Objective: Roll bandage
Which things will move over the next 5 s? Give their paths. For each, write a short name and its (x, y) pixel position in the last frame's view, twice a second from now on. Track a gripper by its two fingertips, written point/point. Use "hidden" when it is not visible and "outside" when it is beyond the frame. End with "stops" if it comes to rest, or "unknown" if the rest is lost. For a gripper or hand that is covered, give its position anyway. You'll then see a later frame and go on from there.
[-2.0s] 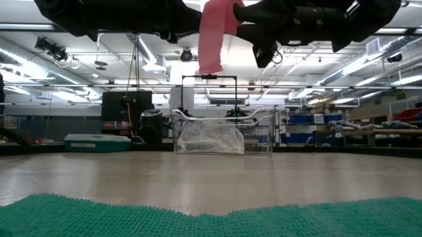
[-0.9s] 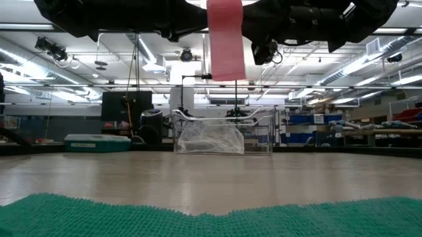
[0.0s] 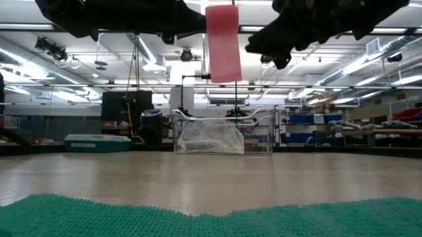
pink bandage: (223, 42) (224, 40) (225, 32) (226, 27) (229, 24) (226, 21) (226, 24) (226, 39) (225, 48) stops
robot's left gripper: (216, 25)/(216, 24) (216, 24)/(217, 23) (216, 18)/(217, 17) (220, 26)/(220, 25) (224, 32)/(225, 31) (223, 31)/(223, 29) (223, 35)/(224, 33) (221, 45)/(222, 44) (220, 57)/(220, 56) stops
robot's right gripper: (247, 42)/(245, 48) (235, 57)/(234, 61) (228, 70)/(228, 71) (226, 43)/(226, 43) (216, 14)/(216, 14) (217, 6)/(217, 8) (218, 4)/(216, 8) (221, 19)/(220, 21) (235, 25)/(235, 31) (232, 36)/(231, 38) (221, 37)/(221, 37)

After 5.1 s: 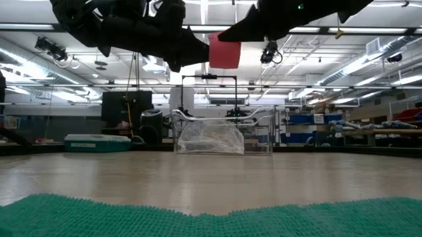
pink bandage: (224, 50) (226, 47) (226, 43) (228, 41) (230, 39) (232, 37) stops
robot's left gripper: (220, 55)/(220, 54) (220, 54)/(221, 53) (221, 52)/(221, 51) (222, 46)/(222, 45) (227, 28)/(227, 27) stops
robot's right gripper: (218, 40)/(219, 39) (226, 33)/(226, 33) (229, 23)/(229, 23) (226, 3)/(226, 3) (229, 13)/(229, 13) (240, 24)/(239, 27) (233, 46)/(234, 48) (232, 46)/(232, 48) (240, 63)/(242, 64) (244, 73)/(246, 74) (243, 69)/(243, 71)

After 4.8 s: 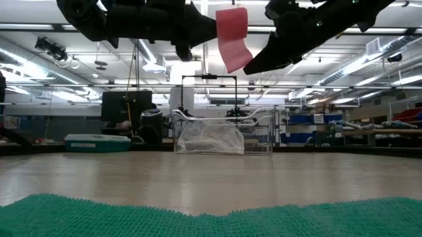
pink bandage: (233, 37) (232, 32) (232, 34) (232, 36) (234, 30) (235, 32) (235, 39) (235, 36) (235, 32) (233, 28) (231, 36)
robot's left gripper: (226, 31)/(227, 29) (226, 30)/(227, 28) (226, 30)/(227, 28) (226, 30)/(227, 28) (227, 25)/(228, 24) (227, 14)/(227, 13) (220, 40)/(221, 40) (224, 35)/(224, 34) (227, 20)/(228, 19) (229, 19)/(229, 17) (227, 40)/(227, 39)
robot's right gripper: (243, 71)/(244, 72) (238, 58)/(238, 61) (240, 54)/(239, 57) (239, 57)/(239, 57) (242, 73)/(242, 73) (242, 78)/(242, 78) (256, 62)/(256, 62) (256, 47)/(256, 47) (244, 79)/(244, 79) (237, 70)/(237, 70) (237, 46)/(237, 46)

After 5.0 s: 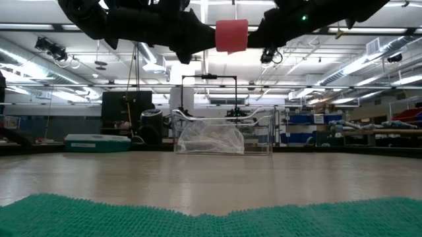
pink bandage: (231, 36) (233, 27) (233, 19) (237, 18) (238, 19) (239, 20) (238, 24) (237, 27) (237, 32) (237, 38) (235, 33)
robot's left gripper: (227, 40)/(227, 39) (227, 38)/(227, 37) (228, 32)/(228, 31) (231, 29)/(232, 27) (231, 34)/(232, 33) (232, 30)/(232, 28) (231, 32)/(232, 30) (231, 31)/(232, 29) (230, 38)/(231, 37) (230, 40)/(231, 38) (231, 34)/(231, 31)
robot's right gripper: (237, 46)/(237, 46) (238, 7)/(238, 7) outside outside outside (239, 1)/(239, 1) (239, 2)/(237, 6) outside/(237, 3) outside/(231, 3) (221, 26)/(222, 23) (223, 24)/(223, 22)

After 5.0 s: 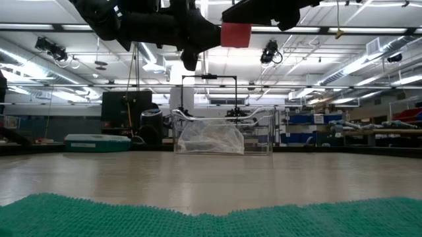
pink bandage: (235, 33) (235, 24) (235, 16) (234, 14) (231, 43) (188, 94) (158, 127) (155, 128) (145, 123) (116, 132) (109, 141)
robot's left gripper: (231, 34)/(231, 31) (231, 32)/(231, 30) (231, 30)/(231, 28) (232, 16)/(232, 13) (227, 48)/(227, 46) (188, 103)/(187, 103) (154, 124)/(153, 124) (160, 123)/(149, 125) (163, 118)/(152, 118) (120, 133)/(103, 130) (113, 129)/(97, 124)
robot's right gripper: (223, 24)/(223, 22) (223, 24)/(223, 22) (225, 28)/(225, 25) (229, 40)/(228, 37) (237, 30)/(236, 28) (242, 56)/(242, 57) (232, 55)/(233, 56) (231, 58)/(232, 59) (231, 56)/(231, 58) (228, 50)/(228, 53) (226, 46)/(227, 49)

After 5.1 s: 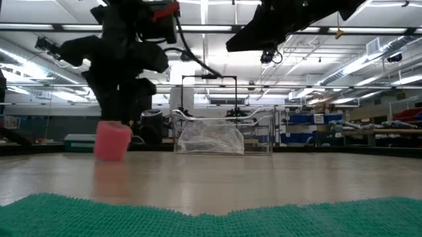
clear plastic bag: (211, 138) (211, 138) (211, 138) (211, 138) (211, 138) (211, 138) (211, 138) (212, 138) (213, 138) (206, 111) (229, 105)
robot's left gripper: (122, 124)/(107, 119) (139, 112)/(127, 110) (193, 91)/(186, 91) (197, 95)/(193, 96) (176, 73)/(177, 72) (171, 86)/(172, 84) (172, 81)/(174, 80) (172, 82)/(174, 81) (172, 82)/(174, 80) (171, 84)/(173, 82) (179, 67)/(178, 59)
robot's right gripper: (226, 46)/(227, 49) (226, 45)/(226, 48) (230, 68)/(232, 70) (233, 75)/(235, 77) (221, 86)/(223, 88) (232, 115)/(234, 116) (233, 122)/(236, 124) (235, 129)/(238, 128) (231, 126)/(231, 126) (223, 90)/(223, 90) (225, 55)/(225, 55)

